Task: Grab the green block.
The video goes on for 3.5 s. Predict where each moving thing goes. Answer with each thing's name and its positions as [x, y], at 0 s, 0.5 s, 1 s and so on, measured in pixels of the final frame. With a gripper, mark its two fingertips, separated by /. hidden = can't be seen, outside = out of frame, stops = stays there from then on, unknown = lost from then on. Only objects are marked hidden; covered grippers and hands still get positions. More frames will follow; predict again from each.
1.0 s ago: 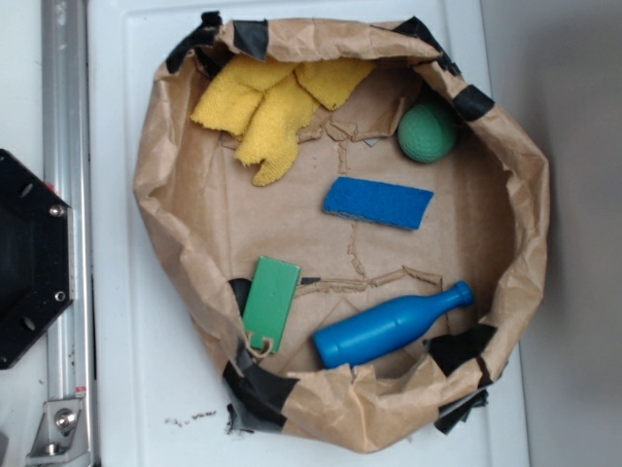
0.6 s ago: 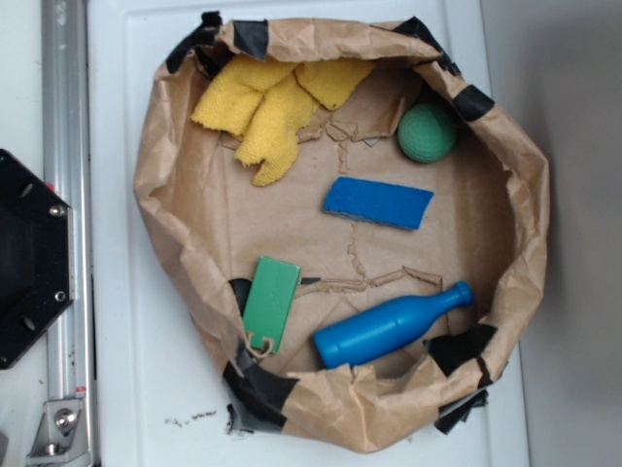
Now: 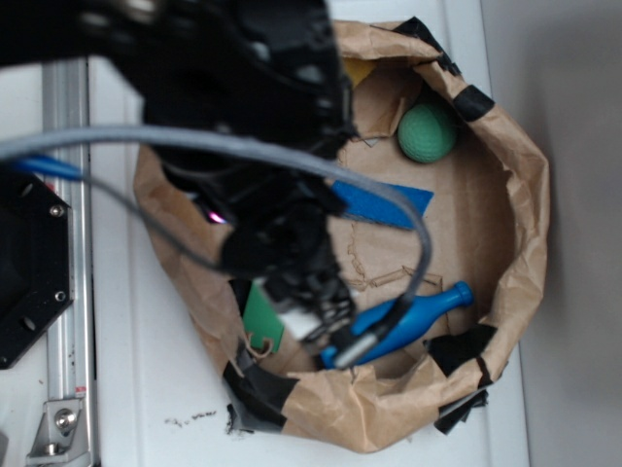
green block: [270, 304] [270, 303] [268, 303] [258, 297] [264, 300] [260, 305] [260, 307] [267, 220]
blue plastic bottle: [387, 328] [390, 332] [404, 355] [409, 352] [404, 355] stops
black robot gripper: [220, 218]/[280, 302] [275, 258]/[339, 302] [274, 293]/[335, 336] [234, 293]/[292, 336] [247, 263]/[307, 307] [235, 280]/[290, 325] [239, 305]/[280, 346] [245, 218]/[284, 256]

